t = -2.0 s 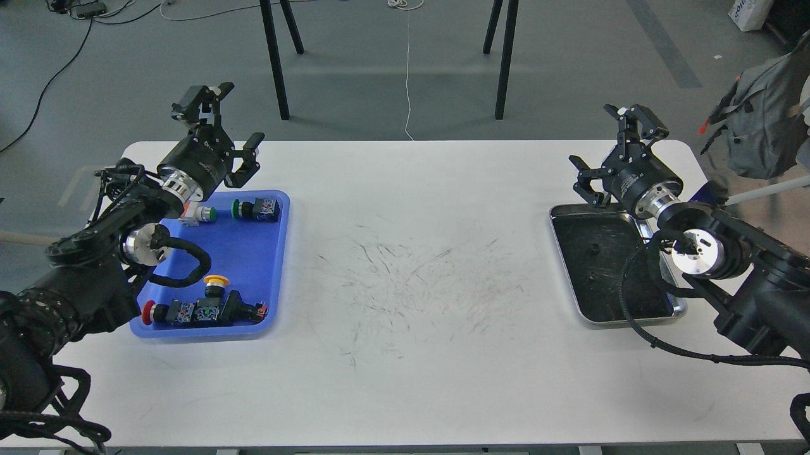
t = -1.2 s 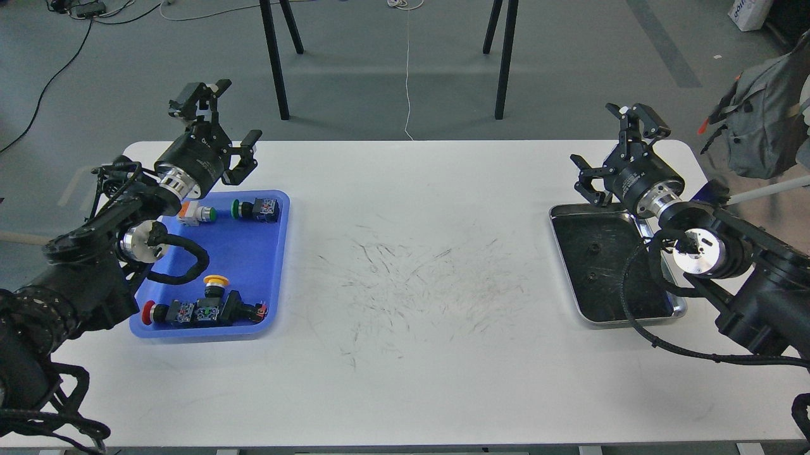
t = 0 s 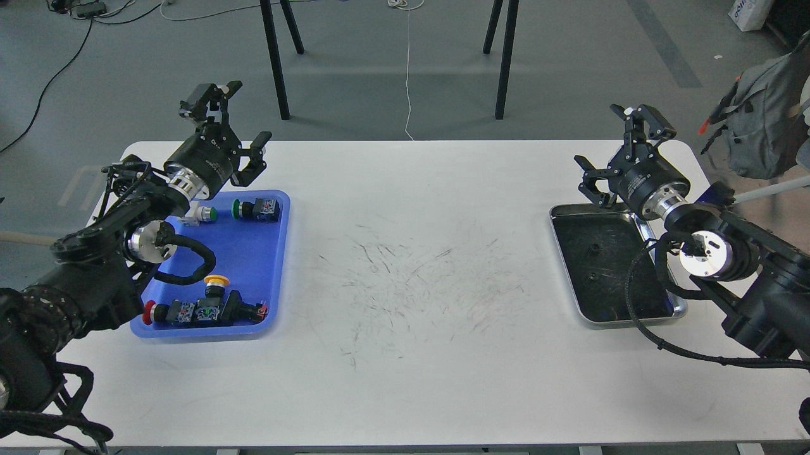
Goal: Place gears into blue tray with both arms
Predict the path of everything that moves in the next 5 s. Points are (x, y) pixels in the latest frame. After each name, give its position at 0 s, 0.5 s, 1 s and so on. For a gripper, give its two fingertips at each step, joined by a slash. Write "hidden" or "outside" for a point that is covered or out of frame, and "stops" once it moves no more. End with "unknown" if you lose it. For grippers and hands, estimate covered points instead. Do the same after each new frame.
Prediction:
small black gear: (595, 248) (595, 248) (595, 248) (595, 248) (595, 248) (595, 248) (595, 248) (595, 248) (595, 248) (525, 203) (441, 186)
robot's right gripper: (612, 108)/(578, 154) (613, 108)/(579, 154) (639, 111)/(614, 163) (673, 143)/(681, 191) (622, 200)/(658, 222) (601, 231)/(642, 235) (583, 248)/(623, 244) (585, 253)/(606, 249) (598, 252)/(598, 252) (570, 216)/(570, 216) (426, 189)/(427, 188)

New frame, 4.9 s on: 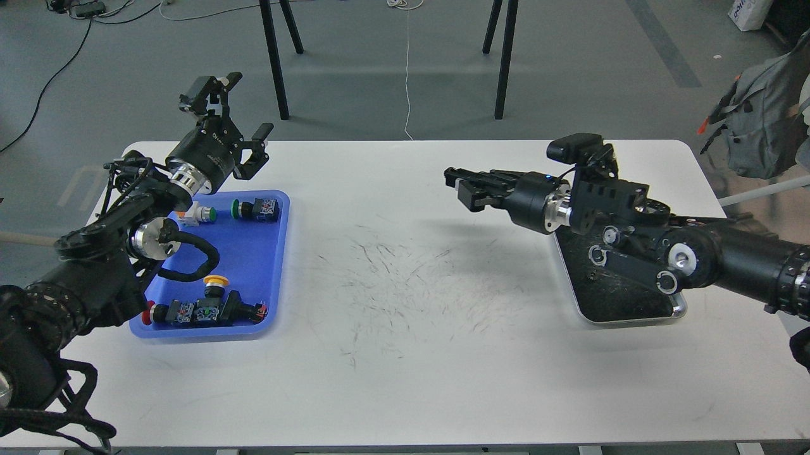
small black gear: (451, 174) (355, 286) (347, 316) (356, 319) (366, 322) stops
robot's left gripper: (235, 78)/(264, 124) (228, 77)/(258, 123) (228, 80)/(257, 125) (229, 85)/(258, 130) (223, 89)/(253, 134) (214, 83)/(248, 127) (213, 63)/(256, 106) (245, 31)/(283, 84) (348, 127)/(349, 174) (295, 66)/(301, 113) (323, 115)/(319, 161)
robot's right gripper: (445, 182)/(446, 182) (354, 291)/(354, 291) (359, 321)/(359, 320) (359, 335)/(374, 312) (358, 281)/(383, 257) (456, 103)/(482, 112) (509, 70)/(531, 87) (543, 59)/(563, 80) (583, 65)/(599, 91) (602, 78)/(616, 104) (609, 80)/(622, 107)

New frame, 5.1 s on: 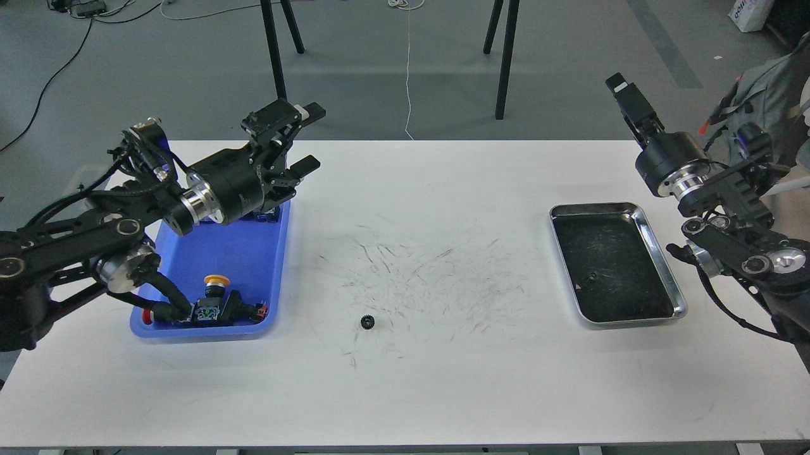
robot's left gripper: (318, 115)/(313, 161) (332, 180)/(303, 201) (343, 240)/(306, 234) (364, 263)/(331, 245) (378, 326)/(358, 287) (390, 329)/(374, 291) (384, 335)/(372, 299) (381, 347)/(373, 315) (375, 335)/(369, 308) (373, 338)/(369, 314) (372, 329)/(369, 316)
robot's right gripper: (609, 80)/(622, 107) (613, 79)/(626, 107) (620, 81)/(632, 111) (616, 84)/(628, 113) (665, 84)/(663, 124) (693, 97)/(671, 140) stops

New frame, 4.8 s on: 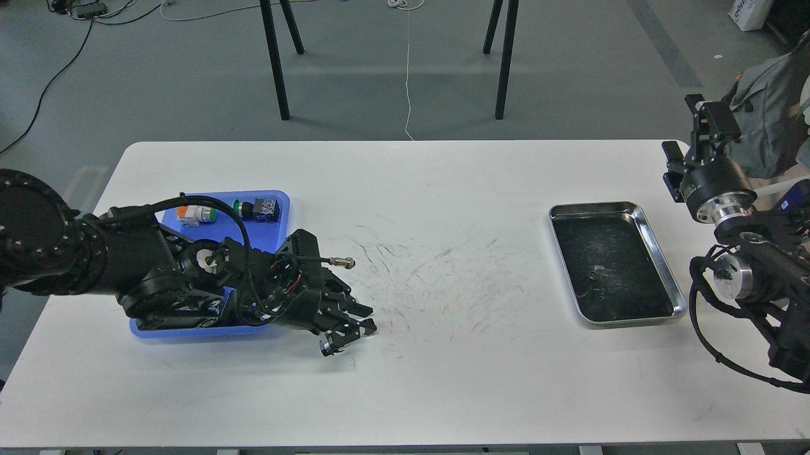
small black gear: (367, 322) (367, 319) (370, 288) (312, 268) (253, 247) (219, 240) (216, 245) stops
robot's left gripper: (373, 331)/(370, 316) (370, 322)/(368, 315) (374, 306)/(372, 299) (327, 198)/(322, 194) (238, 223)/(233, 219) (221, 235)/(215, 232) (221, 243)/(208, 236) (220, 187)/(186, 178) (210, 38)/(190, 69) outside outside/(275, 38)
robot's right gripper: (690, 96)/(667, 139) (683, 102)/(662, 144) (682, 104)/(662, 146) (679, 101)/(659, 143) (678, 99)/(658, 141) (678, 96)/(657, 138) (673, 99)/(652, 141) (671, 99)/(651, 141) (658, 103)/(643, 145) (631, 137)/(643, 170) (631, 188)/(662, 203)

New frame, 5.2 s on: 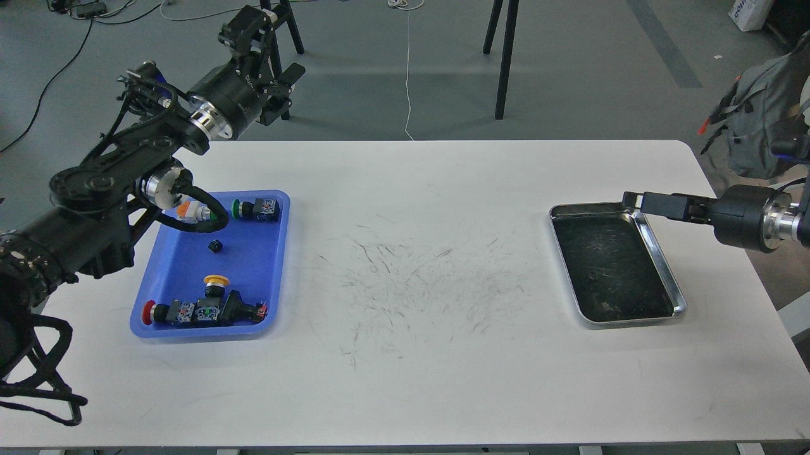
small black gear: (594, 276) (594, 276) (594, 276) (594, 276) (591, 278) (589, 280) (587, 278) (587, 266) (530, 196) (400, 211) (359, 281)
robot's left gripper: (282, 9)/(294, 62) (294, 51)/(310, 102) (274, 76)/(288, 125) (277, 82)/(291, 131) (274, 86)/(288, 135) (274, 91)/(288, 139) (276, 96)/(290, 144) (275, 96)/(289, 144) (279, 97)/(293, 144) (269, 89)/(286, 138) (270, 89)/(286, 137)
robot's right gripper: (626, 199)/(660, 206) (593, 209)/(628, 199) (573, 235)/(607, 215) (586, 279)/(614, 247) (586, 291)/(609, 261) (588, 290)/(606, 267) (588, 283)/(597, 272) (592, 276)/(593, 275) (544, 198)/(545, 198) (390, 207)/(390, 206) (358, 286)/(358, 285)

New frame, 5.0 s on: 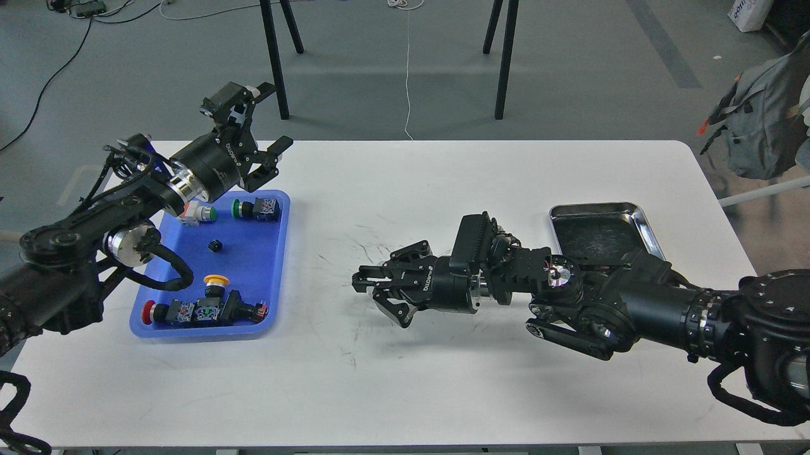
small black gear: (359, 281) (359, 298) (369, 306) (341, 304) (317, 292) stops
robot's left gripper: (270, 89)/(286, 137) (269, 90)/(285, 138) (268, 96)/(284, 144) (259, 95)/(274, 142) (248, 85)/(266, 132) (295, 97)/(314, 144) (289, 94)/(305, 145) (327, 159)/(320, 196) (274, 98)/(270, 137) (320, 91)/(326, 138) (319, 177)/(291, 190)
robot's right gripper: (359, 284)/(359, 283) (360, 303)/(360, 303) (365, 322)/(375, 296) (361, 314)/(374, 282) (370, 219)/(393, 189) (482, 34)/(512, 48) (603, 12)/(616, 48) (623, 15)/(634, 52) (623, 26)/(635, 63) (673, 29)/(669, 73) (698, 64)/(691, 107)

